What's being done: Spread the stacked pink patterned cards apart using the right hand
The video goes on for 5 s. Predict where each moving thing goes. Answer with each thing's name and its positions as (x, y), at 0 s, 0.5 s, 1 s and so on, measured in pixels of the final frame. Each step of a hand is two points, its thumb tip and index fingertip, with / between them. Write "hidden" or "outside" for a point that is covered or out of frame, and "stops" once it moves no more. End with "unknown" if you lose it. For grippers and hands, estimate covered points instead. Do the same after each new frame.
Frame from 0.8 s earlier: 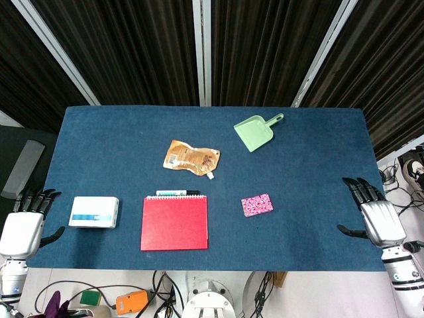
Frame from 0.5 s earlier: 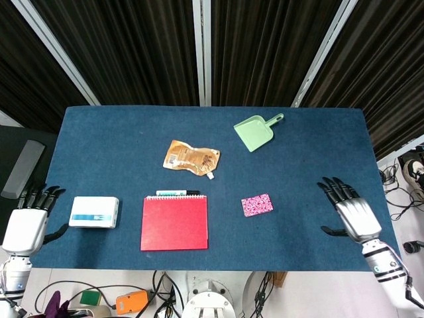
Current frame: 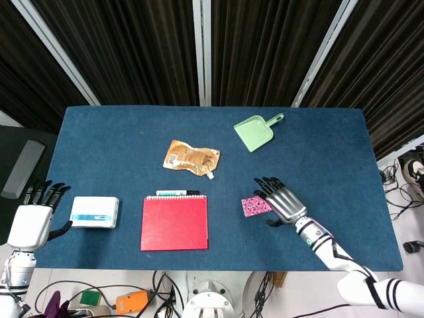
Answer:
pink patterned card: (257, 205) (257, 205) (257, 204) (265, 194) (277, 180) (276, 172) stops
pink patterned card: hidden hidden (256, 205) (256, 205) (256, 205) (256, 205) (256, 205) (256, 205) (256, 205) (257, 203) (269, 204)
right robot hand: (266, 221)/(254, 192) (261, 216)/(250, 191) (260, 214)/(250, 190) (267, 204)/(259, 181) (277, 190)/(272, 168) (276, 184)/(271, 158) (274, 203)/(264, 178) (265, 214)/(256, 190) (262, 214)/(253, 191) (261, 213)/(252, 189) (273, 214)/(265, 190)

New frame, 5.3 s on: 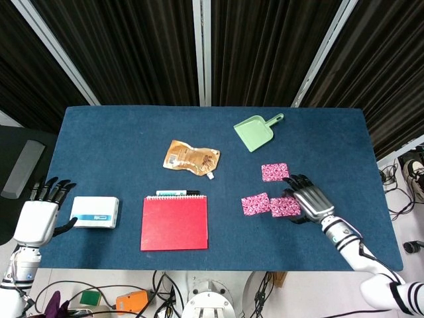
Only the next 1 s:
pink patterned card: (286, 207) (295, 219) (293, 214)
right robot hand: (290, 218)/(283, 193) (299, 230)/(292, 205) (303, 223)/(295, 197)

